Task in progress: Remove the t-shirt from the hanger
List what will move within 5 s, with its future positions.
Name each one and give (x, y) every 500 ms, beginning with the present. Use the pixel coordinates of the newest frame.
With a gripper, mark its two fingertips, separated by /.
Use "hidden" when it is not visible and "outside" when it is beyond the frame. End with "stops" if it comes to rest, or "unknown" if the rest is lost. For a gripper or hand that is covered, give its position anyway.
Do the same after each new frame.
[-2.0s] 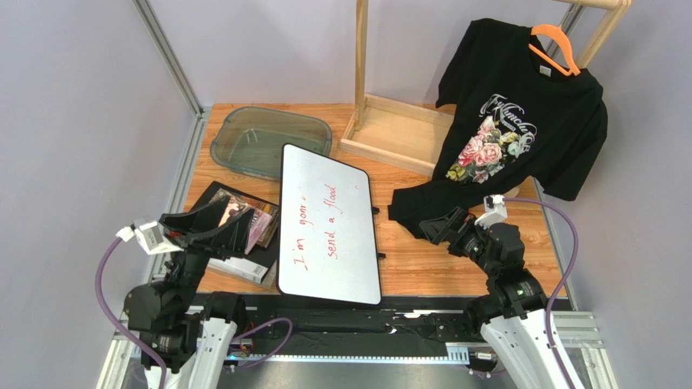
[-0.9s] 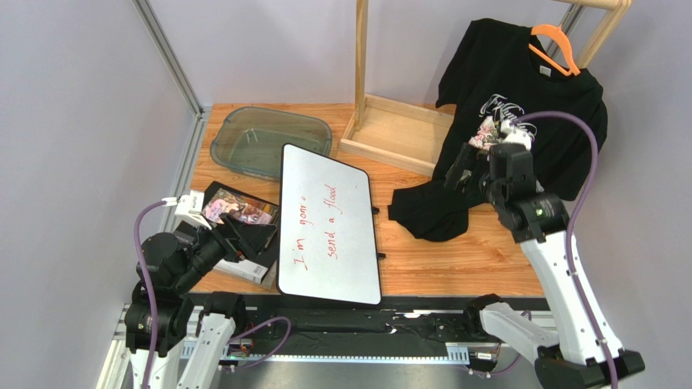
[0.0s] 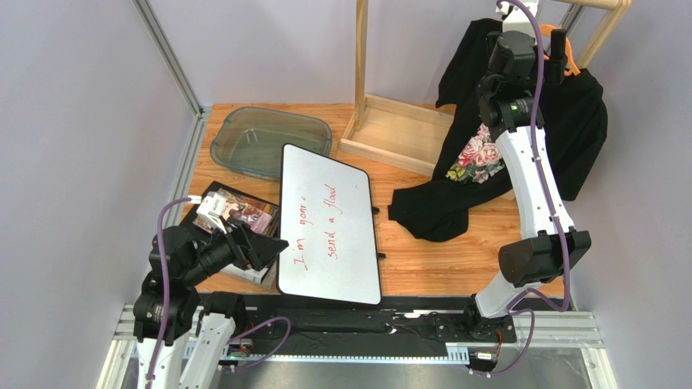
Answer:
black floral t-shirt: (510, 130) (510, 130) (510, 130) (494, 122) (470, 113) (467, 128) (462, 121) (458, 123) (456, 150) (454, 160) (451, 158)
orange hanger: (547, 59) (547, 59) (547, 59) (527, 50) (507, 46) (500, 53) (495, 46) (491, 55) (486, 93) (481, 114) (481, 112)
robot's left gripper: (269, 236)/(287, 240) (271, 236)/(287, 235) (272, 229)/(288, 227) (272, 230)/(287, 227) (271, 230)/(286, 228) (274, 229)/(287, 230) (283, 214)/(292, 219) (361, 211)/(374, 225) (429, 200)/(449, 230) (465, 208)/(478, 239) (454, 225)/(454, 225)
robot's right gripper: (523, 59)/(565, 60) (539, 48)/(584, 52) (545, 40)/(586, 42) (547, 42)/(564, 43) (525, 43)/(531, 42) (512, 42)/(512, 42) (510, 27)/(510, 27) (507, 44)/(507, 44) (497, 87)/(497, 87) (493, 106)/(493, 106) (493, 103)/(493, 103)

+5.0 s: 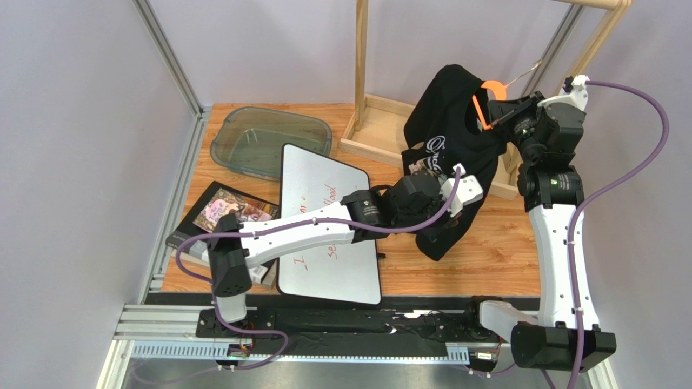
black floral t-shirt: (451, 158) (441, 173) (441, 176) (440, 159) (441, 173) (437, 173) (437, 175) (432, 173) (428, 175) (428, 177) (428, 186)
orange hanger: (481, 112) (476, 111) (481, 107) (461, 105) (453, 109) (451, 112) (451, 112) (448, 114) (445, 116) (452, 125) (455, 138)
robot's left gripper: (457, 223)/(457, 223) (435, 246)/(435, 246) (442, 260)/(442, 260) (423, 241)/(435, 261) (444, 142)/(456, 159) (460, 146)/(473, 159) (469, 157)/(471, 159) (467, 161)/(467, 161) (471, 169)/(471, 169) (469, 204)/(469, 204) (442, 214)/(442, 214)
robot's right gripper: (493, 104)/(493, 104) (485, 101)/(485, 101) (492, 95)/(492, 95) (472, 92)/(472, 92) (462, 97)/(462, 97) (459, 100)/(459, 100) (457, 100)/(457, 100) (447, 97)/(447, 97) (449, 100)/(449, 100) (458, 103)/(458, 103) (465, 112)/(465, 112)

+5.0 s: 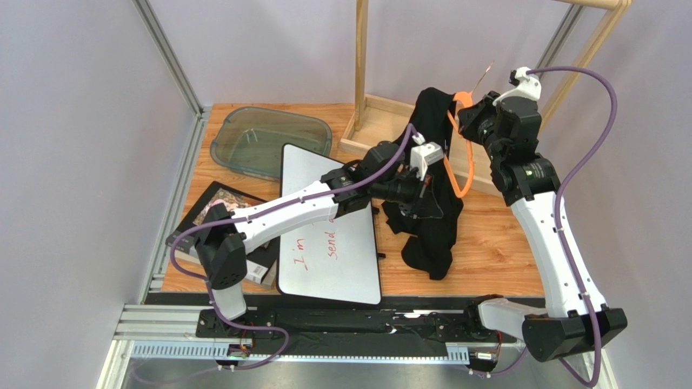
black floral t-shirt: (428, 186) (425, 189) (422, 200) stops
orange hanger: (455, 138) (460, 146) (462, 179) (467, 196) (469, 202) (481, 213) (455, 212) (438, 217) (429, 213) (392, 194) (353, 195)
robot's left gripper: (442, 214)/(442, 214) (420, 182)/(435, 198) (415, 138)/(437, 151) (423, 169)/(436, 175) (425, 153)/(425, 153) (402, 146)/(417, 148) (414, 142)/(420, 161) (412, 163)/(418, 187) (420, 194)/(420, 194) (388, 180)/(388, 180) (347, 185)/(347, 185)
robot's right gripper: (465, 112)/(465, 112) (465, 118)/(465, 118) (463, 158)/(463, 158) (469, 171)/(469, 171) (476, 174)/(476, 174) (489, 190)/(489, 190) (457, 188)/(457, 188) (444, 194)/(444, 194) (437, 195)/(437, 195) (425, 201)/(448, 185) (422, 218)/(434, 203)

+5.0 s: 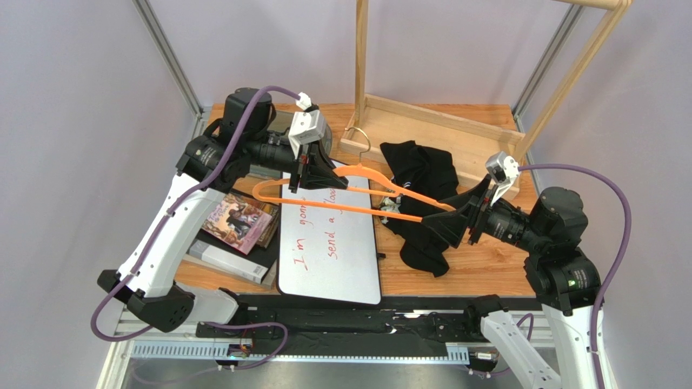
orange hanger: (353, 194) (353, 202) (357, 198) (378, 186) (367, 194) (356, 202) (353, 206) (352, 209) (351, 213) (352, 211) (358, 207)
robot's left gripper: (347, 185)/(347, 185) (345, 191)/(345, 191) (351, 177)/(351, 181) (335, 148)/(341, 162) (353, 118)/(358, 139) (366, 115)/(361, 148) (374, 124)/(367, 152) (374, 120)/(368, 147) (374, 135)/(367, 157) (368, 148)/(367, 152) (320, 102)/(328, 130)
robot's right gripper: (422, 218)/(434, 203) (418, 226)/(425, 214) (421, 222)/(421, 222) (427, 217)/(427, 217) (425, 221)/(425, 221) (421, 230)/(421, 230) stops

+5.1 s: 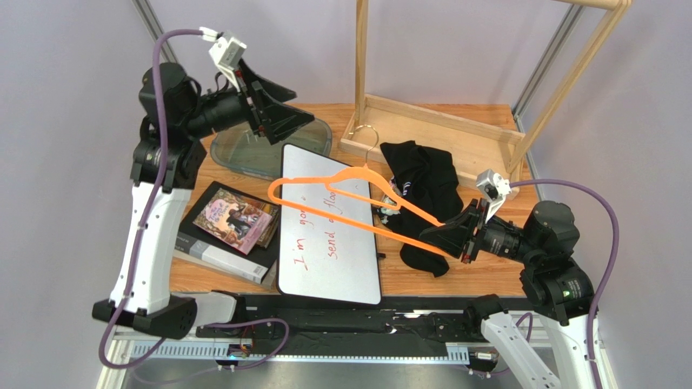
orange hanger: (360, 205) (457, 114) (512, 64) (535, 58) (546, 56) (548, 59) (556, 57) (552, 60) (546, 72) (541, 66) (541, 66)
robot's left gripper: (299, 96)/(315, 117) (310, 155)/(319, 169) (353, 202)/(359, 221) (373, 217)/(381, 238) (374, 223)/(384, 245) (378, 226)/(388, 249) (380, 229)/(390, 251) (380, 230)/(391, 253) (367, 225)/(380, 248) (359, 227)/(374, 250) (354, 226)/(372, 248)
robot's right gripper: (421, 232)/(421, 232) (478, 162)/(478, 162) (514, 113)/(514, 113) (534, 104)/(534, 104) (538, 97)/(538, 97) (537, 102)/(537, 102) (526, 101)/(555, 115) (519, 112)/(566, 127) (414, 142)/(455, 136) (404, 189)/(435, 197) (412, 204)/(414, 204)

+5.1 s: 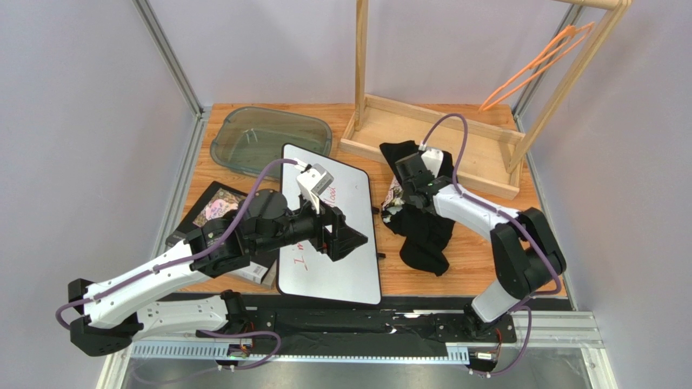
black floral t-shirt: (421, 203) (412, 188) (405, 183) (406, 194) (392, 169) (343, 101) (276, 79) (268, 127) (269, 139) stops
robot's left gripper: (347, 218)/(367, 238) (344, 183)/(370, 202) (385, 156)/(407, 185) (403, 152)/(425, 177) (419, 137)/(419, 137) (320, 28)/(320, 28) (249, 21)/(249, 21) (256, 104)/(256, 104) (252, 140)/(256, 134) (230, 123)/(248, 101) (288, 157)/(314, 155)
robot's right gripper: (414, 195)/(414, 195) (417, 133)/(417, 133) (405, 129)/(405, 129) (418, 149)/(418, 149) (433, 162)/(452, 166) (477, 176)/(505, 181) (443, 177)/(475, 182) (424, 182)/(454, 185) (419, 192)/(449, 195) (418, 198)/(447, 201) (409, 215)/(435, 219)

